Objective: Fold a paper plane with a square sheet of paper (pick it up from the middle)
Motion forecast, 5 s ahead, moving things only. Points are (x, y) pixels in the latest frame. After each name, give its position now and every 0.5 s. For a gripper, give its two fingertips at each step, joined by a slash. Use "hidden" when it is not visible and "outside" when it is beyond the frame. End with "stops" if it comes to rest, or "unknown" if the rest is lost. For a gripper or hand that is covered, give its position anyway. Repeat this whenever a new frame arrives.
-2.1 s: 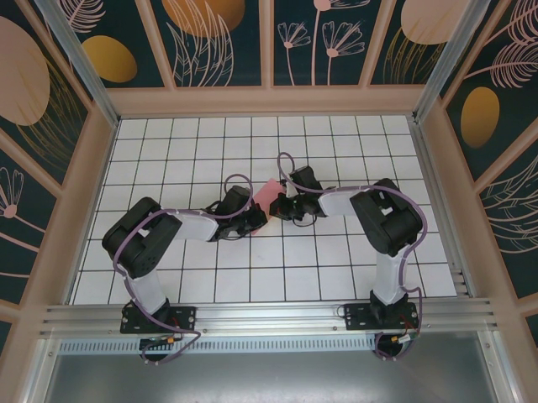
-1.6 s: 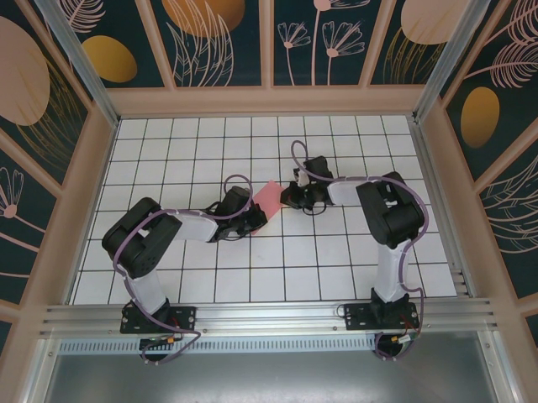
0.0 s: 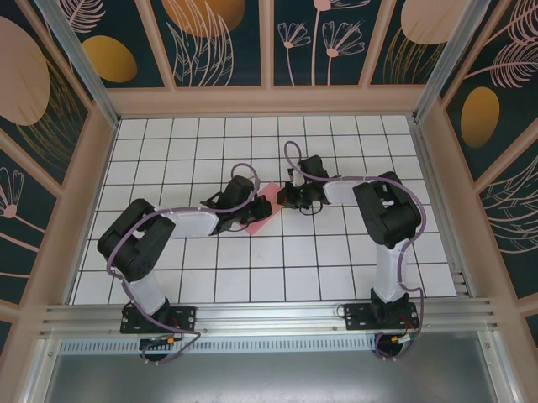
robot's left gripper: (270, 210)/(271, 210) (273, 209)/(273, 209) (275, 212)/(276, 212) (271, 219)/(271, 219) (262, 229)/(262, 229) (258, 234)/(258, 234) (250, 237)/(250, 237) (219, 200)/(223, 199) (214, 207)/(218, 204) (223, 207)/(228, 204) (241, 218)/(249, 214)
robot's right gripper: (277, 202)/(277, 202) (277, 202)/(277, 203) (277, 202)/(277, 203) (277, 203)/(278, 203) (277, 203)/(278, 203) (277, 203)/(278, 203) (277, 200)/(278, 201) (256, 201)/(257, 201) (243, 211)/(244, 211) (260, 212)/(264, 212) (272, 196)/(281, 198)

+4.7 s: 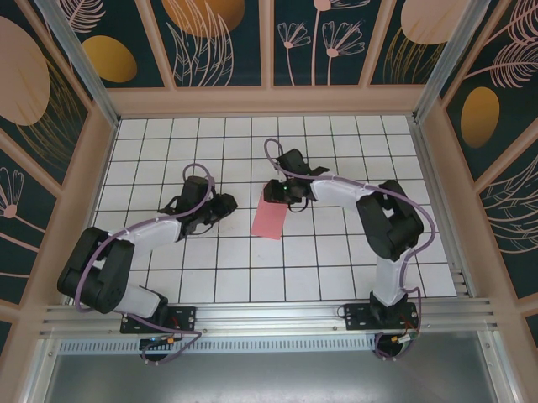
robot's left gripper: (229, 208)/(235, 204) (245, 223)/(253, 219) (248, 231)/(257, 225) (249, 232)/(257, 226) (252, 229)/(260, 223) (260, 223)/(266, 219) (267, 216)/(272, 212) (267, 217)/(269, 215) stops
robot's right gripper: (267, 197)/(275, 198) (275, 195)/(284, 197) (276, 194)/(285, 197) (276, 194)/(284, 197) (277, 194)/(284, 197) (277, 194)/(284, 197) (277, 195)/(284, 197) (273, 194)/(282, 197) (275, 210)/(283, 213) (273, 214)/(278, 216) (271, 214)/(274, 215)

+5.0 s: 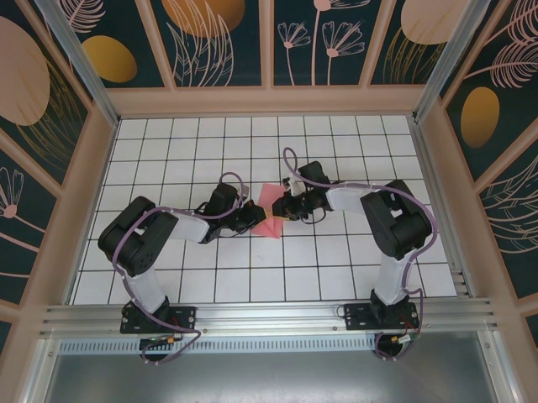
robot's right gripper: (271, 214)/(274, 215) (273, 213)/(274, 213) (279, 213)/(279, 213) (281, 213)/(282, 213) (282, 212)/(283, 213) (282, 213)/(283, 213) (283, 212)/(284, 213) (283, 212)/(284, 213) (283, 213)/(284, 213) (283, 213)/(284, 213) (283, 207)/(286, 207)

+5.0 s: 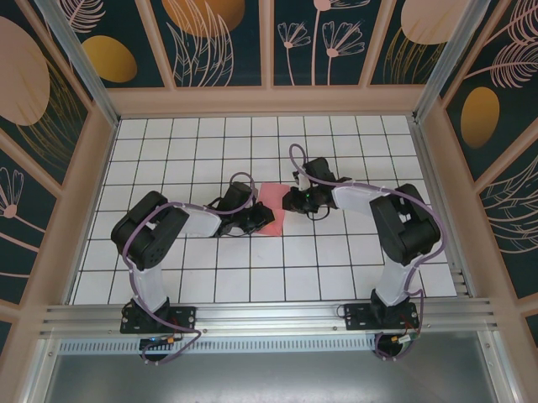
robot's left gripper: (271, 220)/(273, 219) (269, 220)/(271, 219) (269, 219)/(270, 218) (268, 212)/(270, 211) (264, 213)/(266, 212) (257, 208)/(261, 205) (251, 200)/(256, 196) (265, 207)/(267, 206) (263, 213)/(264, 212) stops
robot's right gripper: (283, 206)/(286, 207) (280, 213)/(281, 213) (280, 217)/(281, 217) (280, 217)/(281, 217) (280, 217)/(281, 217) (280, 217)/(281, 217) (280, 217)/(281, 217) (280, 217)/(281, 217) (280, 216)/(281, 216) (271, 216)/(272, 216) (271, 227)/(272, 227)

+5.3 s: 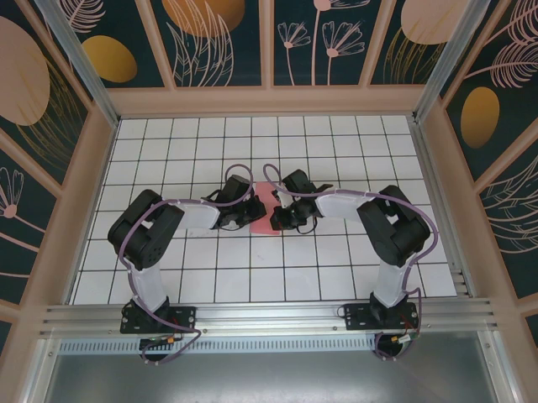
robot's left gripper: (262, 213)/(263, 213) (262, 213)/(263, 213) (262, 213)/(263, 213) (262, 213)/(263, 213) (262, 213)/(263, 213) (262, 213)/(263, 212) (266, 214)/(267, 214) (273, 222)/(273, 221) (271, 223)/(272, 222) (262, 215)/(264, 214) (249, 204)/(251, 203)

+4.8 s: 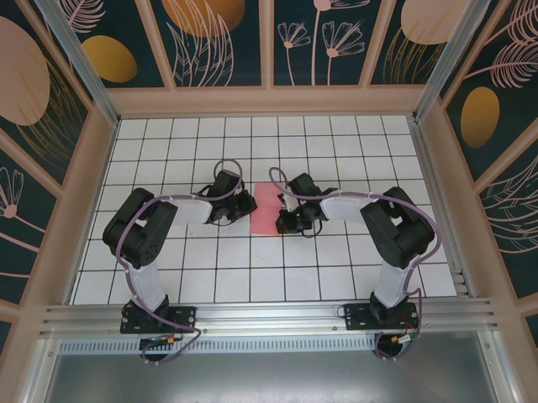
robot's left gripper: (251, 207)/(254, 206) (245, 198)/(248, 196) (260, 202)/(260, 202) (264, 212)/(264, 211) (261, 211)/(262, 211) (261, 211)/(262, 211) (258, 198)/(262, 196) (254, 203)/(259, 199) (255, 208)/(261, 203) (262, 207)/(267, 203) (266, 204)/(270, 202)
robot's right gripper: (279, 231)/(280, 231) (281, 229)/(281, 229) (272, 203)/(273, 203) (270, 218)/(271, 218) (275, 226)/(276, 226) (281, 233)/(282, 233) (283, 200)/(292, 202) (276, 208)/(281, 210) (281, 204)/(282, 204) stops

